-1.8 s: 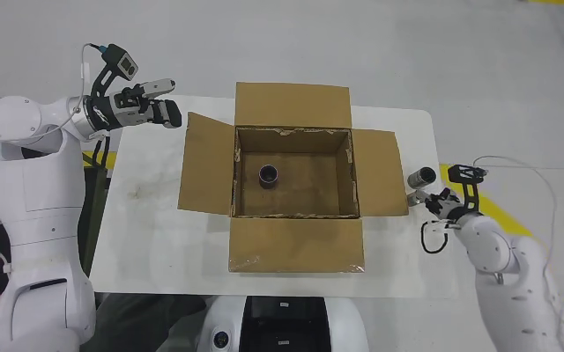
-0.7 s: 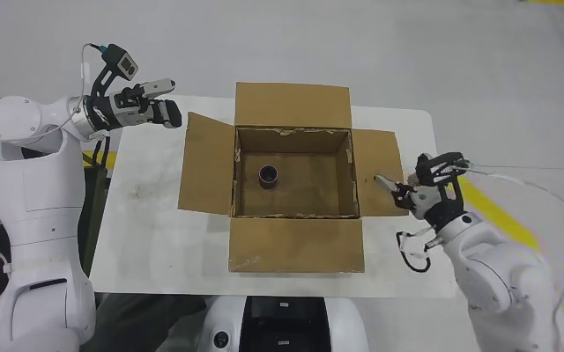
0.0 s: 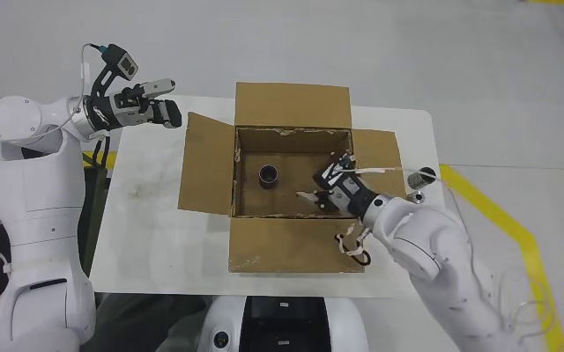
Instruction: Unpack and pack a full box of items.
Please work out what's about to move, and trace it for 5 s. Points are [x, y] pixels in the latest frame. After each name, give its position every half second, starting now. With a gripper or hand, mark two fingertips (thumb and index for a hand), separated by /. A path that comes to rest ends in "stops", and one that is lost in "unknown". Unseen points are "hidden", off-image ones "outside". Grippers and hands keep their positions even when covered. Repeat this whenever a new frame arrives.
dark hollow metal cylinder: [268, 177] [268, 177] [268, 177] [268, 177] [268, 177] [268, 177] [268, 177] [268, 175] [270, 171] [279, 166] [295, 166]
robot's right gripper: [296, 198]/[334, 157] [274, 202]/[304, 162] [272, 204]/[305, 159] [270, 200]/[301, 154] [262, 197]/[288, 154] [257, 196]/[281, 154] [255, 197]/[279, 156] [260, 184]/[271, 167] [262, 178]/[273, 161] [269, 174]/[282, 156] [281, 175]/[296, 156]

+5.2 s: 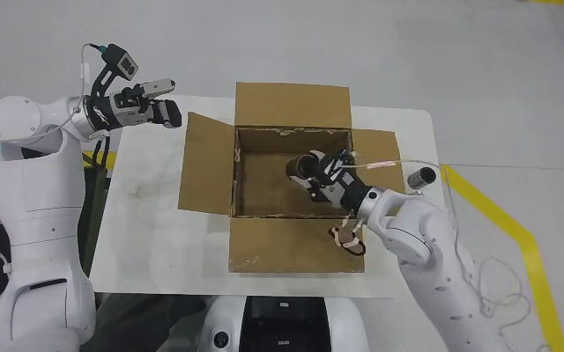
dark hollow metal cylinder: [302, 167] [343, 178] [379, 185] [389, 188] [391, 189] [406, 193] [446, 206] [440, 216] [429, 219] [426, 217] [422, 214]
robot's right gripper: [290, 177]/[306, 158] [329, 185]/[347, 168] [367, 193]/[387, 180] [375, 192]/[395, 181] [375, 192]/[395, 181] [389, 194]/[410, 185] [437, 203]/[458, 200] [428, 213]/[447, 212] [416, 216]/[435, 215] [415, 213]/[434, 213] [411, 211]/[430, 210]

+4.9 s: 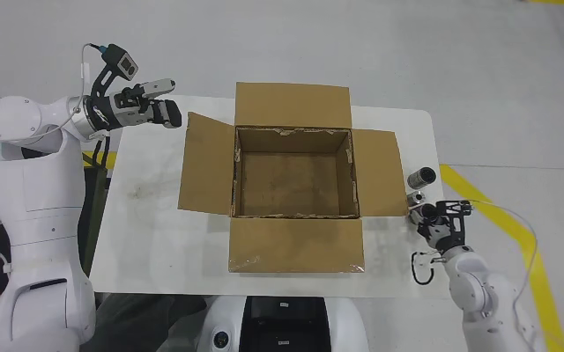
dark hollow metal cylinder: [422, 214] [422, 214] [422, 214] [422, 214] [422, 214] [422, 214] [433, 213] [442, 202] [432, 180] [376, 167] [360, 164]
robot's right gripper: [412, 211]/[431, 210] [402, 213]/[441, 213] [417, 222]/[466, 223] [401, 220]/[448, 219] [398, 214]/[443, 214] [409, 211]/[425, 211] [419, 214]/[436, 213] [446, 199]/[465, 200] [415, 179]/[436, 175] [359, 171]/[380, 160] [343, 168]/[363, 156]

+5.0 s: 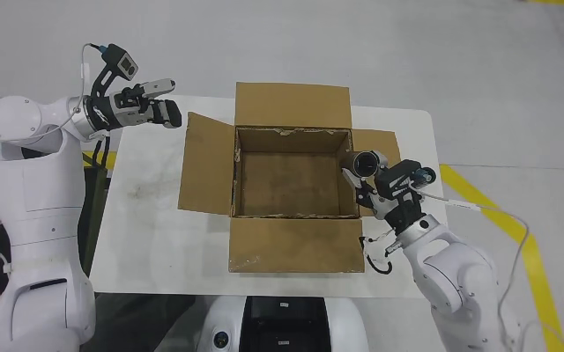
dark hollow metal cylinder: [360, 164] [336, 158] [312, 153] [288, 147] [277, 154] [272, 161] [269, 168] stops
robot's right gripper: [343, 168]/[363, 156] [340, 167]/[360, 155] [295, 159]/[310, 144] [278, 154]/[291, 140] [270, 160]/[282, 146] [265, 168]/[275, 154] [261, 177]/[269, 163] [258, 181]/[275, 153] [260, 182]/[285, 140] [282, 184]/[316, 138] [311, 188]/[354, 148]

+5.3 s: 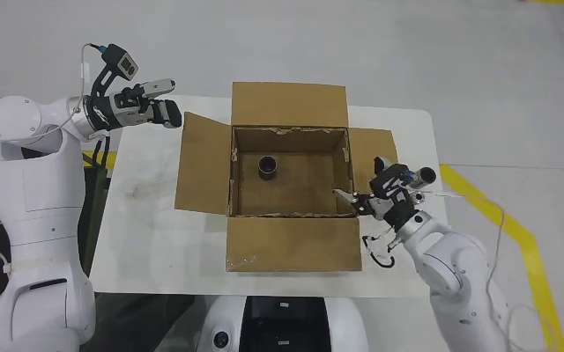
small silver metal cylinder: [414, 199] [414, 199] [414, 199] [414, 199] [414, 199] [414, 199] [420, 201] [432, 194] [413, 172] [355, 158] [312, 158]
robot's right gripper: [331, 194]/[377, 160] [375, 197]/[424, 178] [396, 196]/[441, 189] [402, 198]/[446, 199] [394, 196]/[437, 198] [402, 193]/[420, 194] [412, 195]/[423, 196] [424, 188]/[437, 188] [412, 168]/[427, 166] [342, 156]/[355, 148] [295, 159]/[305, 150]

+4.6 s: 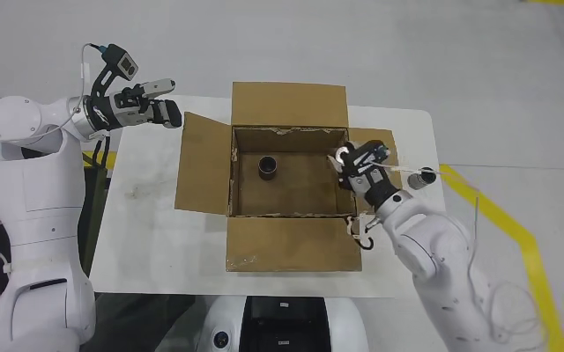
small silver metal cylinder: [342, 156] [305, 158] [299, 161] [293, 164] [292, 167] [292, 170] stops
robot's right gripper: [328, 156]/[341, 147] [292, 160]/[301, 151] [281, 163]/[289, 154] [279, 166]/[287, 157] [281, 170]/[288, 162] [276, 175]/[290, 158] [280, 169]/[297, 151] [298, 169]/[323, 144] [343, 171]/[373, 153] [352, 173]/[381, 157] [352, 173]/[382, 157]

